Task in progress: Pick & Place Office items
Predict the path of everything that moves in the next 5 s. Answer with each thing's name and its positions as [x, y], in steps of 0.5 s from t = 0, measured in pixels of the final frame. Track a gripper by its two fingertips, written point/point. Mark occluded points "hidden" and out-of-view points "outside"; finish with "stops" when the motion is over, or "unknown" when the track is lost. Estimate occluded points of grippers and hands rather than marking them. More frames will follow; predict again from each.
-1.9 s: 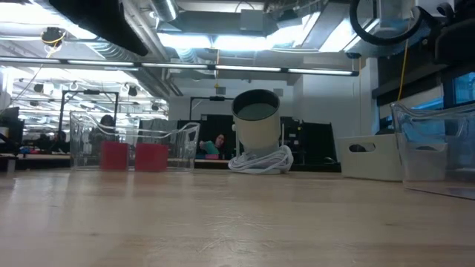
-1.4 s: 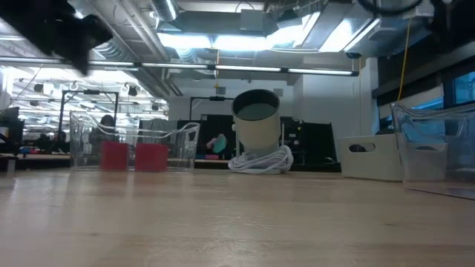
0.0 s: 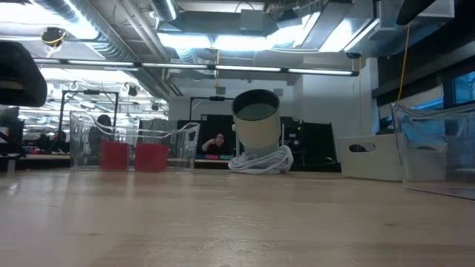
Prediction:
teal rectangular block: hidden hidden hidden hidden [197, 30] [210, 19] [223, 8] [226, 10] [231, 16] [236, 30] [268, 40]
robot's left gripper: outside outside outside [145, 57]/[126, 68] [189, 38]/[191, 47] [194, 37]/[197, 44] [211, 23]/[214, 27] [211, 23]/[215, 28] [213, 26]/[219, 30] [207, 11]/[215, 16] outside
robot's right gripper: [377, 2]/[401, 25] [376, 2]/[399, 25] [370, 0]/[392, 23] [329, 15]/[348, 33] [250, 20]/[268, 34] [220, 8]/[238, 32] [216, 2]/[235, 29] [220, 8]/[231, 22] [225, 14]/[230, 21] [230, 22]/[235, 28] [260, 32]/[265, 38]

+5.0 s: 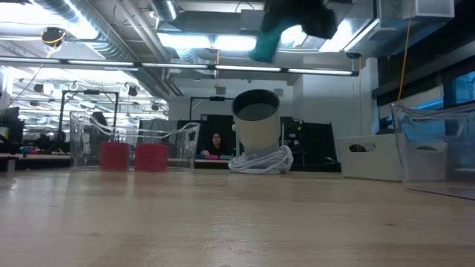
teal rectangular block: [268, 40] [429, 19] hidden hidden hidden hidden hidden hidden hidden hidden hidden
robot's left gripper: outside [139, 26]/[147, 28] [137, 30]/[145, 32] [129, 52]/[138, 56] [129, 52]/[138, 56] [129, 52]/[138, 56] [129, 52]/[138, 56] [129, 52]/[138, 56] [135, 38]/[139, 40] [113, 12]/[114, 1] [98, 42]/[99, 29]
robot's right gripper: [260, 32]/[265, 38] outside/[411, 8] outside outside outside outside outside outside [434, 42]/[447, 59] [387, 18]/[394, 33] [369, 64]/[381, 72]

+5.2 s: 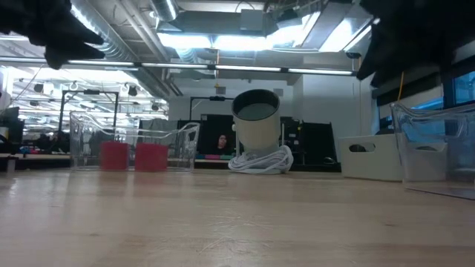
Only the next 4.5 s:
robot's left gripper: [105, 56]/[104, 44] [117, 47]/[113, 37] [121, 63]/[119, 56] [120, 74]/[121, 71] stops
robot's right gripper: [359, 77]/[372, 84] [336, 91]/[349, 99] [300, 59]/[308, 70] [299, 56]/[309, 69] [321, 57]/[325, 72] [333, 64]/[335, 78] [333, 80]/[337, 92] [339, 93]/[343, 103] [344, 103]/[352, 111] [342, 102]/[349, 110]

